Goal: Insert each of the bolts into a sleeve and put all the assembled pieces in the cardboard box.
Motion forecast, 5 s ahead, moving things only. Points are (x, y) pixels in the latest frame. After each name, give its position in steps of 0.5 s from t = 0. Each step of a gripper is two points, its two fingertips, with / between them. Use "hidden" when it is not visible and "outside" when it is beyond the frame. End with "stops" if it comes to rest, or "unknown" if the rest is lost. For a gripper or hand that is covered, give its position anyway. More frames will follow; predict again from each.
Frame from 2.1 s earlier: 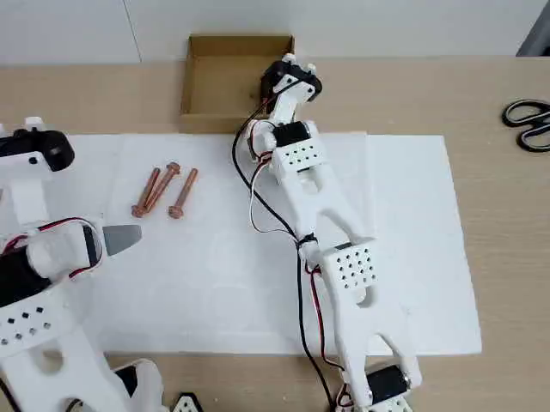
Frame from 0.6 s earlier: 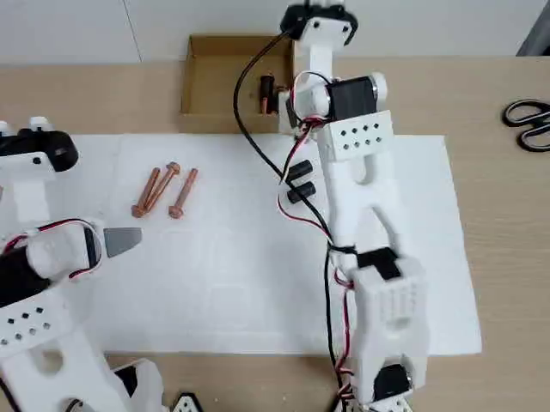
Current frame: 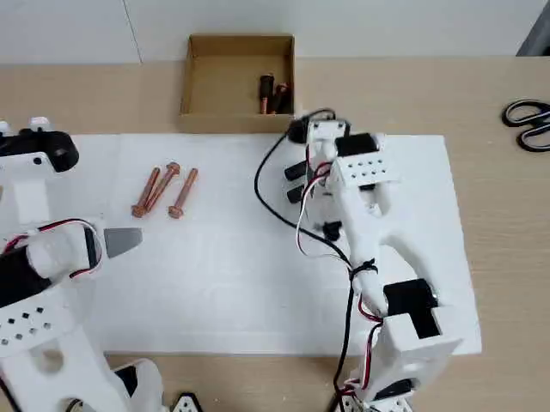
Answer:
left gripper: (142, 232)/(74, 238) (144, 236)/(77, 240) (144, 236)/(77, 240) (160, 218)/(101, 217) (175, 200)/(126, 193) (187, 186)/(147, 174) (183, 185)/(149, 174) (179, 186)/(153, 176) (176, 192)/(156, 181) (172, 193)/(157, 184) (169, 181)/(156, 175)
right gripper: (314, 194)/(334, 192) (318, 210)/(337, 206) (321, 210)/(336, 208) (326, 207)/(341, 204) (331, 204)/(346, 201) (335, 202)/(351, 198) stops

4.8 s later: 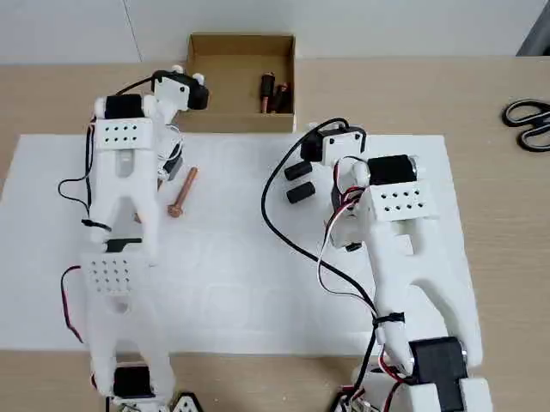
copper bolt: (156, 191) (155, 193) (155, 197) (155, 202) (155, 203) hidden (166, 207) stops
left gripper: (170, 180)/(156, 175) (168, 182)/(155, 176) (167, 185)/(152, 180) (165, 189)/(149, 184) (168, 194)/(151, 188) (166, 188)/(152, 183) (175, 200)/(158, 194) (174, 201)/(160, 196) (174, 201)/(160, 196) (174, 198)/(160, 193) (175, 195)/(161, 191)

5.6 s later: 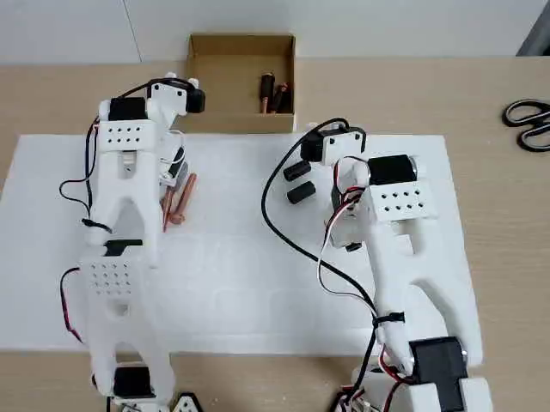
copper bolt: (168, 207) (167, 206) (163, 204) (166, 205) (174, 203) (175, 204) (173, 200) (164, 181) (162, 140) (187, 146) (241, 146)
copper bolt: (183, 198) (183, 198) (183, 198) (186, 199) (199, 202) (199, 202) (199, 201) (198, 199) (198, 197) hidden hidden
black sleeve: hidden hidden hidden hidden hidden hidden hidden hidden (344, 210) hidden (308, 230)
left gripper: (176, 191)/(162, 187) (176, 196)/(162, 191) (174, 193)/(162, 188) (174, 193)/(162, 188) (179, 199)/(163, 192) (189, 203)/(173, 196) (186, 202)/(173, 193) (177, 175)/(163, 168) (173, 141)/(159, 135) (199, 148)/(180, 148) (252, 142)/(236, 144)
right gripper: (335, 202)/(351, 198) (335, 202)/(351, 198) (335, 202)/(351, 198) (335, 202)/(351, 198) (335, 202)/(351, 198) (335, 202)/(351, 198) (335, 203)/(351, 199) (336, 209)/(352, 204) (336, 221)/(354, 214) (321, 240)/(339, 232) (298, 235)/(318, 228)

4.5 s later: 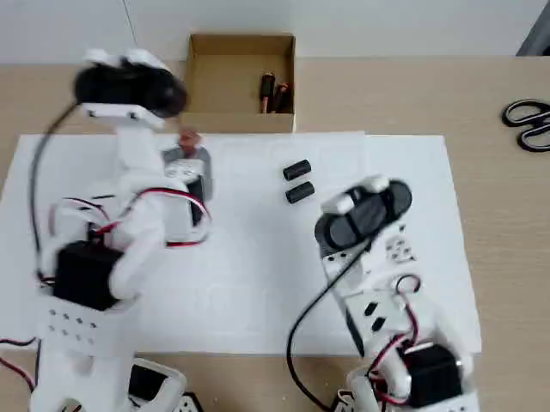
copper bolt: (187, 146) (241, 146) (274, 174) (279, 177) (280, 179) (288, 190) (291, 207) (292, 219) (301, 221) (316, 218) (325, 216)
black sleeve: hidden (308, 230) (302, 234) (297, 236) (295, 239) (296, 239) hidden (294, 236) (302, 233) (316, 229) (324, 226)
left gripper: (199, 148)/(180, 148) (252, 142)/(236, 144) (286, 175)/(270, 175) (291, 177)/(274, 177) (292, 179)/(275, 180) (300, 191)/(283, 191) (302, 210)/(286, 206) (302, 225)/(287, 219) (276, 230)/(249, 222) (232, 229)/(186, 220) (206, 231)/(147, 221)
right gripper: (321, 240)/(339, 232) (298, 235)/(318, 228) (290, 239)/(311, 232) (285, 243)/(306, 234) (284, 246)/(304, 237) (285, 245)/(305, 237) (285, 245)/(305, 237) (285, 244)/(304, 236) (292, 239)/(312, 231) (306, 231)/(325, 225) (301, 191)/(320, 185)

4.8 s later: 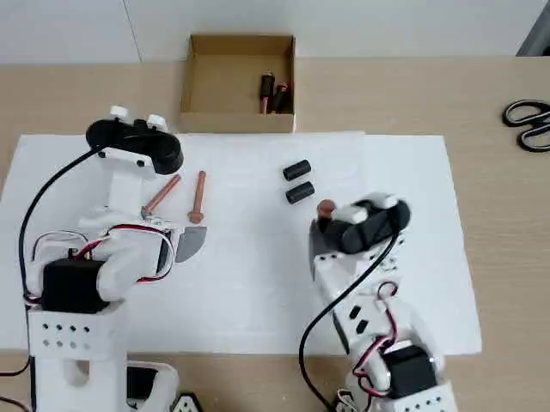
copper bolt: (325, 216) hidden hidden hidden hidden (218, 100) stops
black sleeve: (324, 226) hidden hidden hidden (230, 95) (223, 108) stops
left gripper: (206, 228)/(148, 219) (205, 234)/(146, 224) (204, 240)/(144, 229) (204, 243)/(145, 232) (205, 247)/(146, 236) stops
right gripper: (314, 226)/(333, 221) (282, 138)/(300, 133) (251, 57)/(266, 52) (236, 75)/(258, 67) (252, 73)/(286, 62) (291, 74)/(322, 69) (304, 110)/(337, 110) (295, 144)/(330, 144) (286, 178)/(323, 179) (283, 181)/(322, 180) (285, 187)/(323, 181)

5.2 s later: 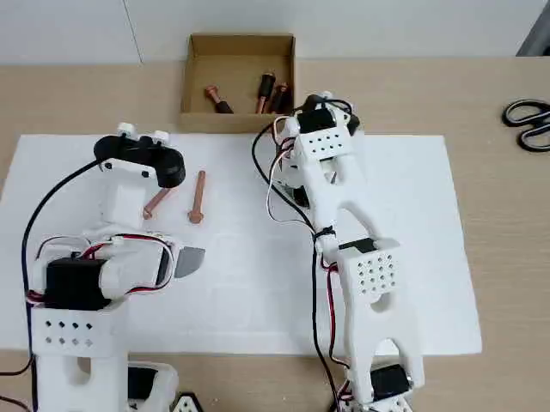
left gripper: (205, 250)/(146, 239) (205, 250)/(146, 239) (205, 250)/(146, 239) (205, 250)/(146, 239) (205, 250)/(146, 239) (205, 250)/(146, 239) (205, 250)/(146, 239) (206, 248)/(147, 237) (207, 245)/(150, 234) (211, 220)/(168, 211) (209, 211)/(182, 205)
right gripper: (288, 191)/(324, 181) (287, 191)/(320, 184) (290, 173)/(323, 170) (300, 184)/(332, 178) (295, 199)/(323, 192) (292, 201)/(317, 195) (292, 200)/(312, 195) (292, 198)/(308, 193) (293, 194)/(308, 190) (307, 192)/(322, 187) (315, 196)/(331, 191)

